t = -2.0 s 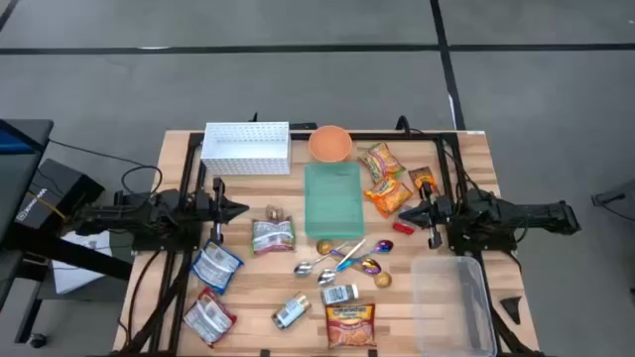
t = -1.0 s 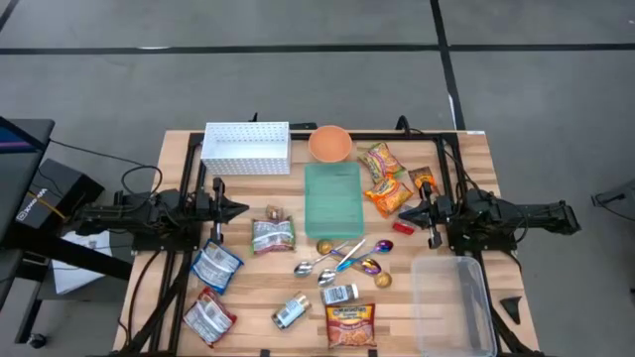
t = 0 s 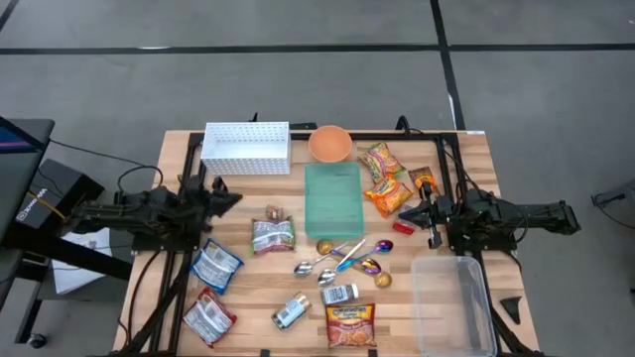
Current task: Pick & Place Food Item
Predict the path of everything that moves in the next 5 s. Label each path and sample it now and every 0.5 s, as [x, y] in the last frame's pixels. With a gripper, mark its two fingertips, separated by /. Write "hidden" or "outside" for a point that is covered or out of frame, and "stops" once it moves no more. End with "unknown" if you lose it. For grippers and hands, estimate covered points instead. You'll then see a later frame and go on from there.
green and silver snack pouch: [273, 236] [273, 236] [273, 236] [273, 236] [273, 236] [273, 236] [273, 236] [273, 236] [272, 226] [268, 180] [259, 135]
robot's left gripper: [243, 197]/[243, 197] [238, 180]/[238, 180] [199, 137]/[199, 138] [214, 105]/[216, 125] [230, 148]/[233, 168] [262, 223]/[259, 241] [275, 228]/[274, 242] [273, 227]/[273, 237] [271, 242]/[271, 242] [274, 209]/[274, 209] [249, 121]/[249, 121]
robot's right gripper: [398, 215]/[398, 215] [398, 215]/[398, 215] [451, 173]/[451, 173] [509, 147]/[502, 142] [483, 132]/[472, 116] [492, 128]/[480, 111] [489, 130]/[477, 114] stops

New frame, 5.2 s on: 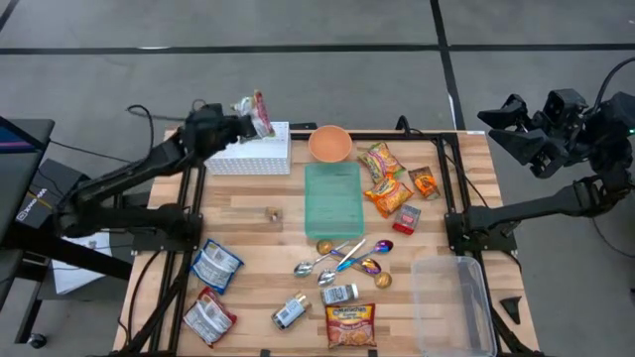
green and silver snack pouch: [254, 117] [235, 130] [228, 136] [225, 141] [230, 144] [237, 148] stops
robot's left gripper: [251, 117]/[251, 117] [232, 128]/[232, 128] [225, 134]/[225, 134] [224, 136]/[224, 136] [222, 135]/[226, 136] [228, 128]/[238, 130] [253, 169]/[251, 174] [261, 215]/[258, 221] [262, 234]/[259, 241] [209, 286]/[204, 295] [219, 262]/[215, 275]

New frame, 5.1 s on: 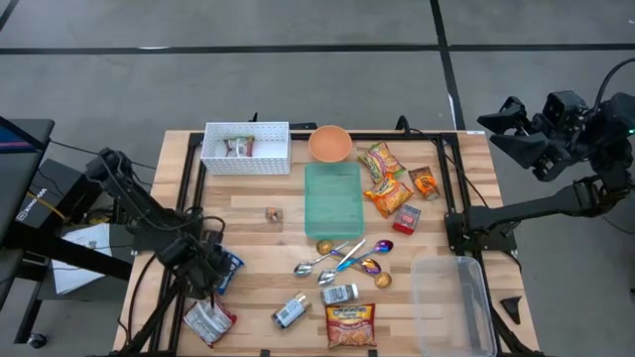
blue snack pouch: [216, 266] [217, 267] [219, 267] [232, 270] [251, 266] [276, 229] [270, 181] [265, 134] [266, 127] [259, 133] [254, 139]
robot's left gripper: [218, 262]/[214, 275] [216, 260]/[213, 272] [212, 268]/[211, 269] [232, 274]/[232, 274] [249, 274]/[249, 274] [277, 219]/[277, 219] [268, 147]/[268, 147] [268, 129]/[268, 129] [271, 123]/[271, 123] [257, 131]/[257, 131] [253, 136]/[253, 136]

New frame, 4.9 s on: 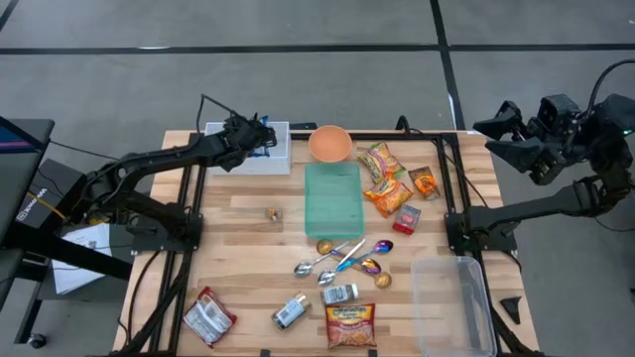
blue snack pouch: [254, 138] [255, 142] [262, 148] stops
robot's left gripper: [253, 133]/[253, 133] [253, 140]/[254, 139] [249, 136]/[259, 135] [266, 116]/[275, 117] [273, 138]/[274, 145] [269, 137]/[271, 144] [276, 161]/[274, 170] [275, 203]/[263, 221] [273, 266]/[262, 283] [288, 309]/[290, 329] [293, 305]/[299, 326]
robot's right gripper: [483, 144]/[471, 127] [483, 144]/[471, 127] [483, 144]/[471, 127] [490, 143]/[478, 126] [499, 138]/[486, 121] [498, 137]/[486, 120] [493, 137]/[480, 122] [480, 135]/[469, 122] [463, 143]/[452, 132] [485, 168]/[464, 155] [511, 176]/[485, 162]

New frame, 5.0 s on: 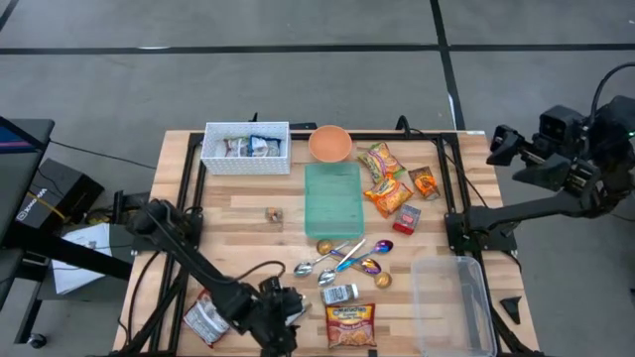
spice jar with gold lid: [291, 310] [291, 310] [291, 310] [301, 287] [311, 264] [327, 230] [339, 205] [340, 207] [341, 208] [342, 209] [354, 198]
robot's left gripper: [293, 305]/[299, 326] [287, 302]/[294, 323] [287, 297]/[294, 317] [288, 287]/[296, 304] [297, 268]/[303, 288] [330, 207]/[335, 229] [332, 195]/[337, 217] [334, 197]/[338, 220] [335, 198]/[340, 220] [335, 198]/[341, 222] [298, 209]/[303, 233]
robot's right gripper: [511, 176]/[485, 162] [521, 176]/[494, 162] [521, 176]/[494, 162] [521, 177]/[494, 161] [500, 187]/[478, 171] [426, 204]/[417, 185] [377, 221]/[367, 189] [350, 221]/[346, 190] [347, 217]/[345, 191] [348, 218]/[345, 196] [359, 206]/[360, 186]

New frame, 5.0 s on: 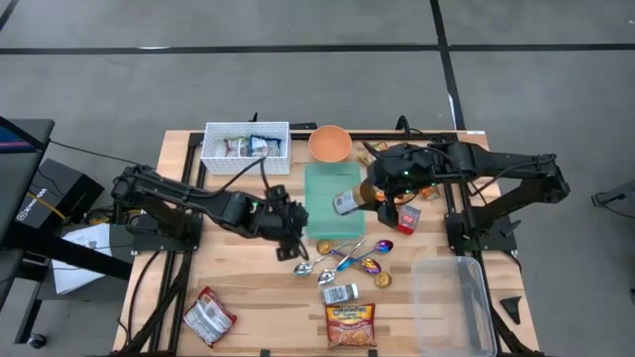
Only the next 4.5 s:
spice jar with gold lid: [354, 198] [340, 185] [328, 172] [323, 170] hidden hidden hidden hidden hidden hidden
robot's left gripper: [298, 209]/[303, 233] [263, 223]/[270, 243] [253, 200]/[261, 213] [255, 183]/[262, 192] stops
robot's right gripper: [359, 206]/[360, 186] [345, 202]/[350, 185] [327, 166]/[337, 153] [318, 176]/[328, 164] [317, 183]/[326, 170] [313, 177]/[322, 164] [311, 174]/[319, 161] stops

